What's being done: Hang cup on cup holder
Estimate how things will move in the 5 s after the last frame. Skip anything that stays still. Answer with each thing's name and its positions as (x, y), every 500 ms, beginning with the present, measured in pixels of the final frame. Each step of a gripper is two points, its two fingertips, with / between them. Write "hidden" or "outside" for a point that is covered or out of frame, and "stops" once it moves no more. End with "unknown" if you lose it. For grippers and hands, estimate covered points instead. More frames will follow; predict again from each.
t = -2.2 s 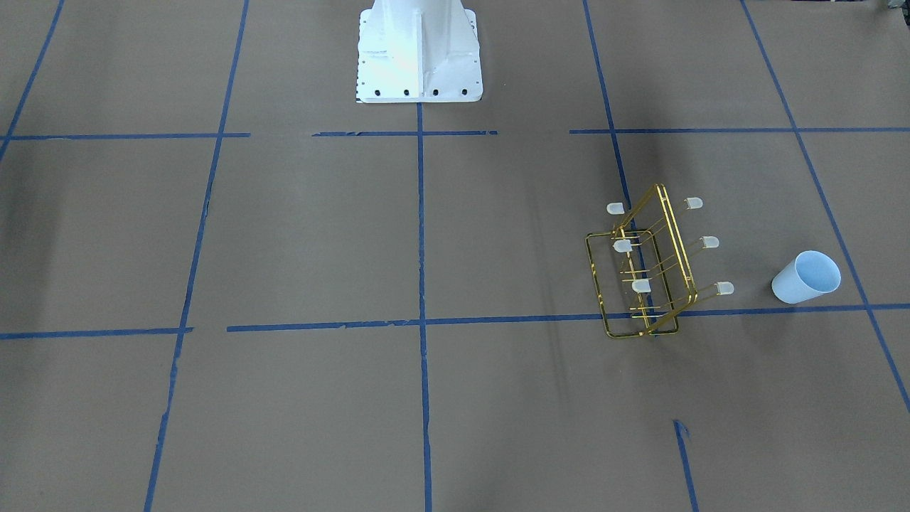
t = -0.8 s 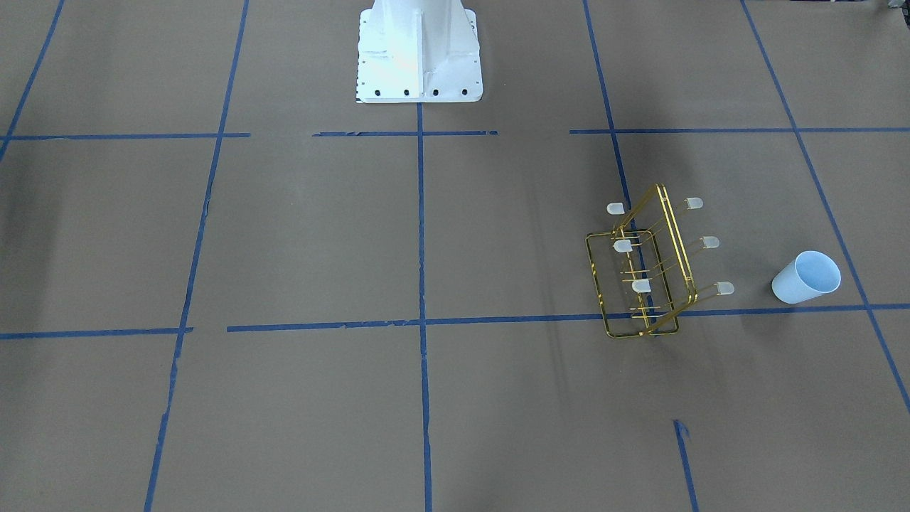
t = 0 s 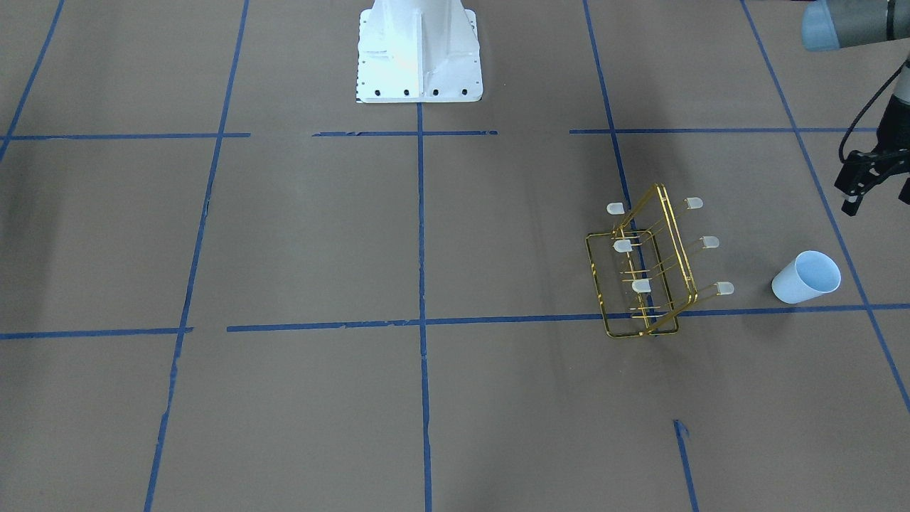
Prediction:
robot's left gripper: (905, 203)/(851, 214) (822, 213)/(782, 229) (806, 220)/(772, 239) (819, 227)/(787, 249) (814, 238)/(783, 260) (818, 247)/(786, 270) (823, 257)/(791, 281) (818, 263)/(786, 287) (811, 268)/(779, 292) (812, 269)/(780, 293) (819, 270)/(787, 295)

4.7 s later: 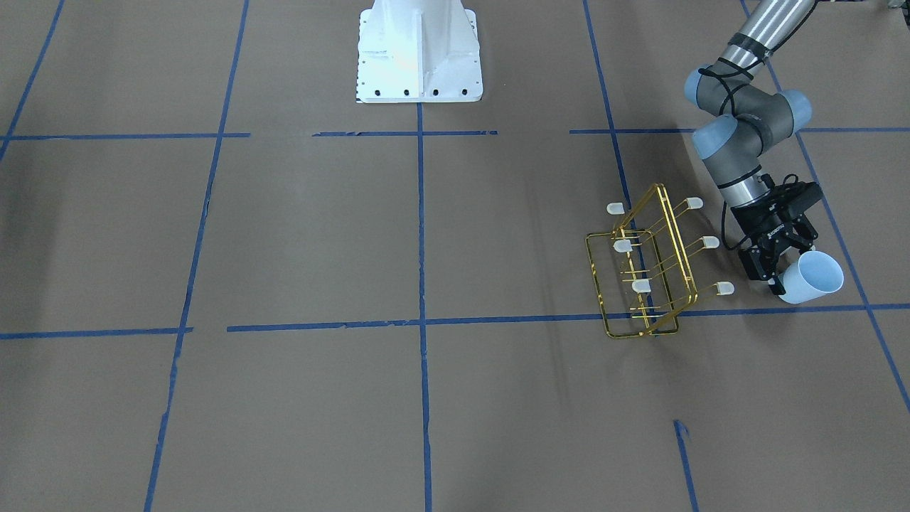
light blue cup: (809, 277) (811, 278) (814, 279) (821, 280) (841, 262) (868, 235) (894, 208) (873, 186) (846, 164) (819, 143) (799, 141)
robot's left gripper: (814, 269)/(782, 294) (823, 271)/(791, 297) (829, 275)/(798, 301) (832, 278)/(802, 304) (849, 289)/(828, 308) (897, 270)/(876, 283) outside (869, 201)/(892, 188) (813, 182)/(858, 170) (785, 156)/(839, 149) (790, 144)/(847, 142)

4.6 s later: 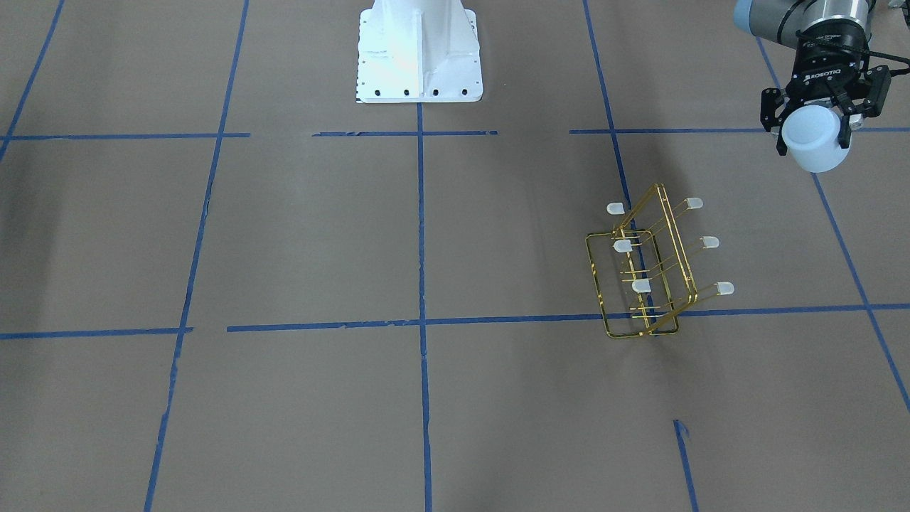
light blue cup: (815, 139) (796, 141) (777, 143) (755, 149) (728, 159) (722, 169) (720, 181) (714, 198) (703, 204) (691, 210) (680, 216)
robot's left gripper: (785, 153)/(840, 146) (788, 144)/(844, 142) (765, 145)/(814, 145) (736, 160)/(781, 160) (711, 169)/(755, 169) (706, 175)/(750, 175) (703, 192)/(747, 192) (698, 208)/(743, 207) (695, 210)/(739, 209) (685, 203)/(745, 204) (686, 190)/(751, 191)

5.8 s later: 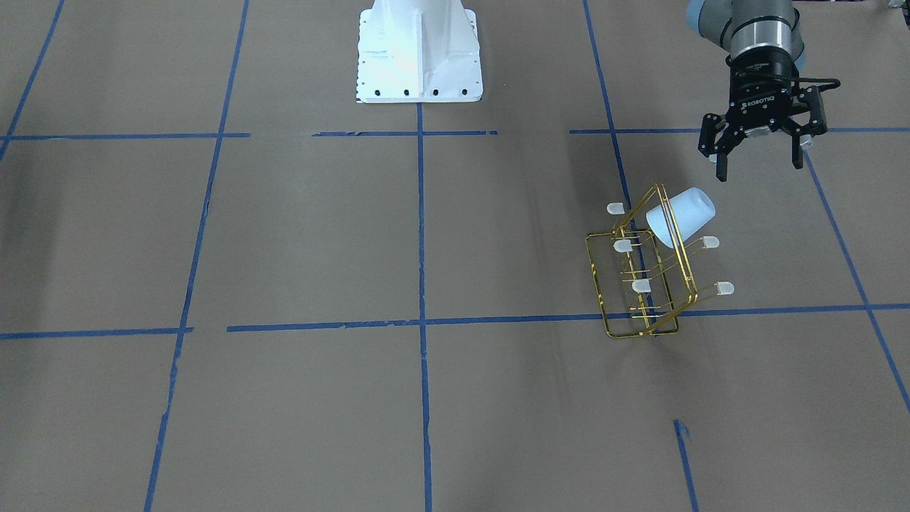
robot's left gripper: (725, 180)/(795, 168) (772, 189)/(817, 171) (839, 204)/(854, 195) outside outside outside outside outside outside outside outside

